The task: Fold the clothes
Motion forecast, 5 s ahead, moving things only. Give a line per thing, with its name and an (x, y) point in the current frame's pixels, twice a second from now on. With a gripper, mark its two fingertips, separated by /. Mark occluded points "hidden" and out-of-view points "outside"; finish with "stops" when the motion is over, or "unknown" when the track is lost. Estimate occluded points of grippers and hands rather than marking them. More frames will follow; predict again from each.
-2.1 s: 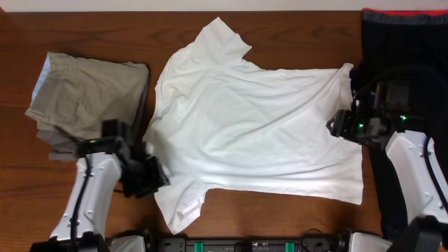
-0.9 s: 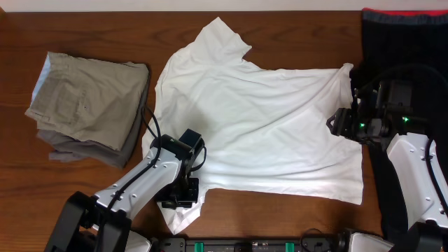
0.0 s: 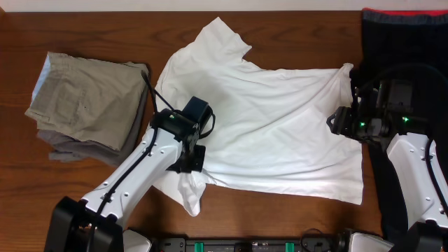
robot's left gripper: (188, 166)/(188, 166) (187, 140)/(194, 142) (183, 162)/(198, 164) (189, 174)/(201, 176) (193, 174)/(203, 175) (195, 176)/(197, 176) (216, 161)/(216, 161) (225, 165)/(233, 167) (199, 179)/(211, 180) (174, 171)/(186, 171) (179, 167)/(187, 167)

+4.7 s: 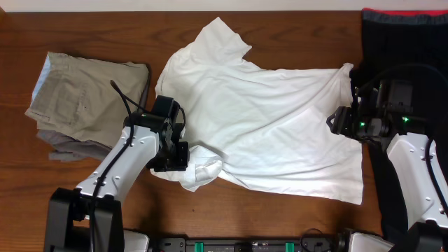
robot's left gripper: (175, 166)/(187, 166) (185, 169)/(188, 169) (186, 165)/(187, 165) (169, 161)/(176, 160) (176, 169)/(188, 167) (186, 174)/(191, 173) (182, 176)/(187, 175) (185, 176)/(190, 175) (184, 170)/(190, 170) stops
robot's right gripper: (328, 120)/(346, 126) (328, 120)/(346, 126) (328, 120)/(346, 126) (345, 134)/(362, 144) stops

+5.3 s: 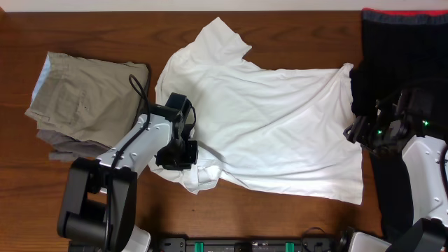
white t-shirt: (249, 125) (249, 125) (249, 125) (249, 125) (249, 124) (249, 124) (249, 122) (250, 114) (250, 105) stops
robot's left gripper: (186, 168)/(192, 168) (188, 173)/(190, 173) (187, 165)/(188, 165) (171, 157)/(172, 157) (166, 154)/(167, 154) (166, 156)/(167, 155) (165, 159)/(166, 159) (153, 156)/(154, 156) (152, 123)/(153, 123) (160, 99)/(161, 99) (159, 90)/(160, 91)
robot's right gripper: (346, 131)/(363, 141) (346, 131)/(363, 141) (345, 132)/(363, 142) (357, 156)/(372, 169) (343, 185)/(355, 198) (348, 192)/(358, 203) (363, 189)/(363, 189) (385, 170)/(385, 170) (384, 133)/(384, 133) (374, 109)/(374, 109) (364, 108)/(369, 112)

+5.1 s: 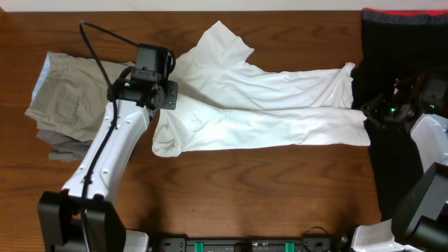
white t-shirt: (251, 102) (251, 102) (251, 102) (250, 102) (250, 102) (249, 104) (250, 108) (248, 109) (239, 113) stops
robot's left gripper: (156, 89)/(163, 90) (147, 115)/(171, 116) (167, 147)/(189, 146) (168, 144)/(168, 144) (160, 130)/(161, 130) (143, 130)/(148, 129) (145, 147)/(166, 142) (160, 149)/(161, 149) (141, 158)/(141, 158) (138, 160)/(143, 157) (137, 161)/(153, 153)
robot's right gripper: (362, 105)/(370, 112) (353, 116)/(363, 124) (316, 116)/(327, 121) (299, 119)/(313, 122) (315, 135)/(318, 136) (330, 144)/(330, 144) (322, 145)/(331, 149) (323, 134)/(340, 140) (343, 141)/(359, 151) (343, 131)/(353, 137) (339, 129)/(344, 132)

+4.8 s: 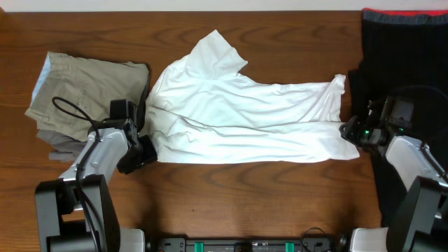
robot's left gripper: (137, 164)/(152, 157) (129, 148)/(150, 139) (132, 140)/(154, 133) (141, 101)/(166, 99) (181, 39)/(203, 41) (189, 37)/(209, 41) (203, 49)/(211, 51) (195, 52)/(197, 52) (186, 42)/(188, 43) (186, 42)/(187, 42) (177, 44)/(178, 45)
robot's right gripper: (341, 127)/(351, 133) (337, 124)/(337, 124) (341, 107)/(350, 114) (340, 101)/(354, 109) (341, 79)/(359, 87) (328, 89)/(344, 95) (324, 90)/(341, 95) (334, 77)/(353, 82) (332, 76)/(349, 82) (328, 79)/(328, 79) (351, 77)/(351, 77)

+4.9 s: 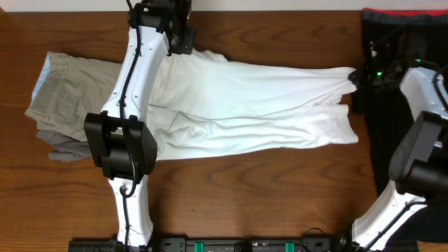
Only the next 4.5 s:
white t-shirt: (241, 106) (244, 115) (246, 127) (246, 131) (245, 134) (245, 135) (245, 135) (245, 135) (252, 134) (273, 132)
robot's left gripper: (178, 42)/(179, 42) (172, 69)/(172, 69) (170, 107)/(171, 107) (160, 136)/(161, 137) (145, 138)/(161, 139) (133, 139)/(167, 140) (119, 111)/(159, 106) (112, 100)/(154, 94) (114, 97)/(155, 91) (114, 94)/(156, 87)
robot's right gripper: (351, 76)/(351, 76) (346, 94)/(347, 94) (344, 112)/(344, 112) (348, 126)/(348, 126) (349, 131)/(359, 134) (343, 116)/(369, 124) (333, 122)/(353, 127) (332, 127)/(345, 131) (338, 132)/(338, 132) (373, 116)/(373, 116)

